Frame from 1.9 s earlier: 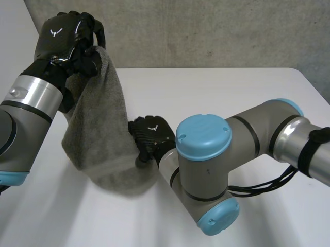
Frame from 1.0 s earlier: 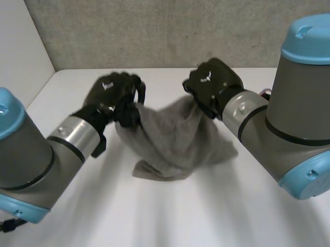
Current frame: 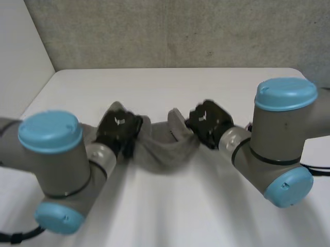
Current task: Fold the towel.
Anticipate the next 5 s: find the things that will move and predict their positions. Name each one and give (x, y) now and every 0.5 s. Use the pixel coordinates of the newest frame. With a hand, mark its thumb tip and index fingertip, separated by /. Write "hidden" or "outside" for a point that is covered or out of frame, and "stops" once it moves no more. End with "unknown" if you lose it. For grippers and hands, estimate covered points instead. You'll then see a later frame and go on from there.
gray towel: (142, 139) (168, 161) (172, 165) (176, 169) (178, 171) (177, 144) (174, 77) (173, 46) (174, 87) (174, 128) (173, 129)
left robot hand: (129, 152)/(139, 130) (143, 197)/(157, 173) (132, 187)/(147, 160) (120, 177)/(137, 147) (114, 168)/(130, 141) (106, 131)/(119, 115) (83, 49)/(93, 43) (75, 22)/(83, 20) (87, 92)/(98, 81) (99, 161)/(112, 142) (90, 164)/(103, 145)
right robot hand: (200, 138)/(188, 125) (242, 159)/(225, 144) (248, 171)/(228, 147) (254, 182)/(231, 150) (262, 187)/(239, 155) (275, 148)/(256, 128) (288, 61)/(275, 48) (290, 34)/(279, 19) (283, 96)/(270, 76) (276, 157)/(260, 134) (277, 158)/(261, 136)

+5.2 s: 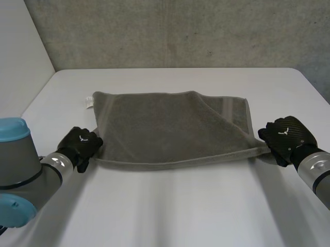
gray towel: (173, 130) (174, 122) (176, 132) (170, 107) (163, 80) (172, 119) (178, 139) (180, 138) (179, 137) (185, 138) (201, 139)
left robot hand: (87, 165)/(100, 146) (76, 139)/(89, 119) (82, 116)/(94, 98) (83, 78)/(91, 62) (79, 76)/(87, 57) (82, 126)/(93, 105) (84, 127)/(95, 109) (95, 124)/(107, 98) (96, 132)/(110, 89) (88, 135)/(102, 85) (91, 140)/(103, 89)
right robot hand: (277, 159)/(261, 136) (286, 139)/(270, 114) (271, 118)/(255, 98) (259, 81)/(245, 61) (258, 72)/(245, 49) (264, 115)/(249, 95) (270, 124)/(254, 105) (261, 119)/(248, 93) (267, 124)/(252, 84) (281, 127)/(265, 84) (289, 109)/(274, 74)

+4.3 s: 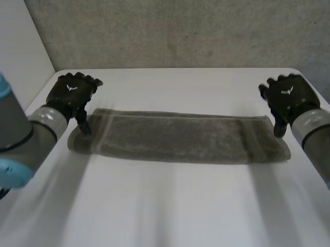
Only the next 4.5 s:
gray towel: (179, 137) (195, 139) (210, 140) (211, 142) (190, 144) (190, 144) (191, 144) (192, 144) (189, 146) (187, 148)
left robot hand: (87, 133)/(101, 83) (90, 138)/(103, 87) (93, 143)/(104, 91) (95, 148)/(105, 95) (95, 149)/(106, 96) (99, 148)/(109, 95) (105, 134)/(114, 77) (111, 120)/(119, 60) (142, 124)/(151, 66) (163, 129)/(175, 73)
right robot hand: (278, 135)/(261, 88) (286, 116)/(270, 78) (293, 97)/(279, 67) (246, 82)/(232, 59) (166, 148)/(154, 123) (225, 152)/(207, 118) (211, 145)/(195, 118) (198, 138)/(182, 117) (216, 136)/(199, 101) (231, 136)/(214, 89)

